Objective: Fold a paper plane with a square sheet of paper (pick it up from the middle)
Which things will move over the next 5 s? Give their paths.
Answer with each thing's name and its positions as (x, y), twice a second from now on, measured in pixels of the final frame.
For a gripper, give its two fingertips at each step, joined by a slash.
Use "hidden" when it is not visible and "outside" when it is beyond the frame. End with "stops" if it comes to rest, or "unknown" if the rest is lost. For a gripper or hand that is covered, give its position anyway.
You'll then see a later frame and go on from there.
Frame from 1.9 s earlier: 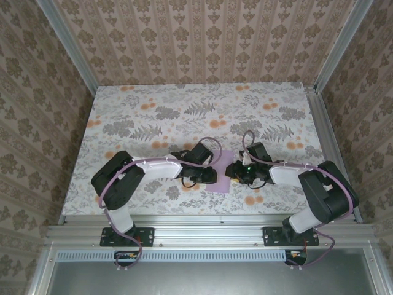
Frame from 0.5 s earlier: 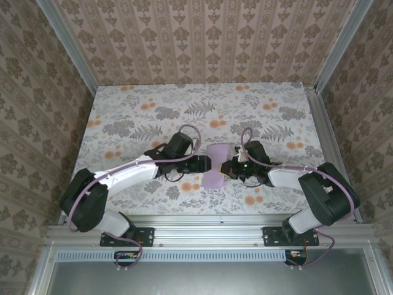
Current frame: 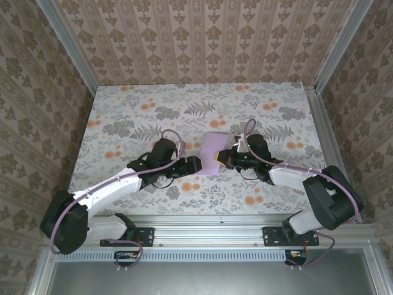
lilac sheet of paper: (212, 154) (212, 149) (211, 149) (210, 149) (207, 160) (212, 167) (218, 170) stops
robot's left gripper: (189, 170)/(201, 166) (193, 167)/(203, 162) (195, 164)/(201, 161) (196, 162)/(197, 162) (196, 170)/(197, 170) (201, 177)/(201, 177) (207, 180)/(208, 180) (209, 179)/(210, 179) (212, 178)/(213, 178) (215, 178)/(216, 178) (219, 177)/(220, 177)
robot's right gripper: (214, 158)/(214, 159) (213, 153)/(213, 154) (212, 153)/(213, 153) (212, 153)/(212, 154) (212, 157)/(214, 159) (213, 165)/(217, 167) (220, 166)/(227, 169) (230, 166)/(238, 168) (231, 168)/(236, 170) (229, 167)/(233, 168) (229, 167)/(233, 168)

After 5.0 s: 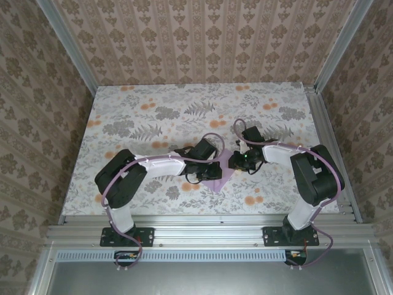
robot's right gripper: (229, 167)/(233, 168) (229, 167)/(233, 168) (229, 167)/(233, 168) (229, 167)/(233, 168) (229, 167)/(232, 168) (228, 167)/(232, 168) (228, 167)/(232, 168) (231, 166)/(235, 167) (229, 171)/(230, 171) (223, 173)/(224, 174) (224, 171)/(225, 171)

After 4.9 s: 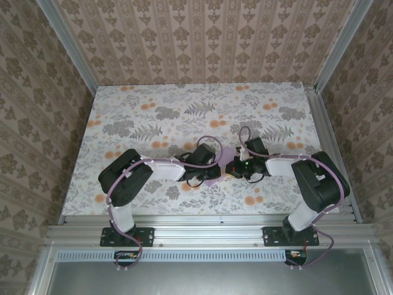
robot's right gripper: (224, 172)/(224, 173) (226, 168)/(227, 168) (228, 168)/(228, 168) (228, 168)/(228, 169) (228, 169)/(228, 169) (228, 169)/(228, 169) (229, 166)/(230, 166) (221, 169)/(221, 169) stops

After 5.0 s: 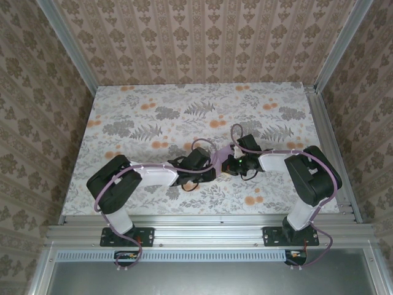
robot's right gripper: (222, 171)/(222, 171) (222, 171)/(222, 171) (222, 171)/(222, 171) (223, 171)/(223, 171) (223, 171)/(223, 171) (223, 171)/(223, 171) (223, 171)/(223, 171) (223, 171)/(223, 171) (224, 171)/(226, 171) (216, 165)/(216, 166) (212, 169)/(213, 169)

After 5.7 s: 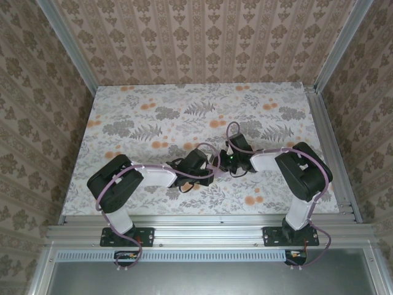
robot's left gripper: (210, 178)/(211, 178) (210, 178)/(211, 178) (210, 178)/(211, 179) (210, 179)/(211, 179) (210, 179)/(211, 179) (211, 180)/(213, 181) (210, 167)/(217, 168) (208, 167)/(215, 168) (206, 168)/(213, 168) (204, 167)/(211, 166) (206, 164)/(214, 162)
robot's right gripper: (213, 164)/(214, 165) (217, 155)/(217, 155) (216, 155)/(216, 155) (209, 164)/(209, 165) (216, 157)/(217, 158) (225, 164)/(231, 167) (222, 173)/(228, 176) (220, 170)/(226, 174) (216, 172)/(220, 174) (218, 173)/(218, 173) (217, 169)/(217, 169)

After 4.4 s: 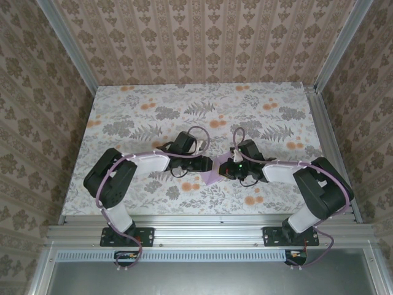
lilac sheet of paper: (220, 167) (218, 165) (219, 164) (220, 164) (221, 163) (222, 163) (223, 162) (222, 163) (222, 161) (222, 158) (224, 154)
robot's left gripper: (204, 167)/(211, 167) (206, 164)/(213, 162) (210, 161)/(217, 158) (216, 165)/(222, 161) (221, 165)/(225, 162) (221, 165)/(225, 163) (221, 166)/(223, 165) (221, 166)/(222, 166) (220, 164)/(222, 163) (221, 160)/(222, 159) (222, 156)/(223, 156)
robot's right gripper: (217, 173)/(218, 173) (217, 170)/(217, 170) (217, 168)/(217, 168) (220, 169)/(220, 169) (223, 169)/(223, 169) (225, 170)/(225, 171) (225, 171)/(225, 171) (224, 170)/(227, 172) (223, 167)/(228, 174) (221, 165)/(225, 173) (221, 159)/(223, 167)

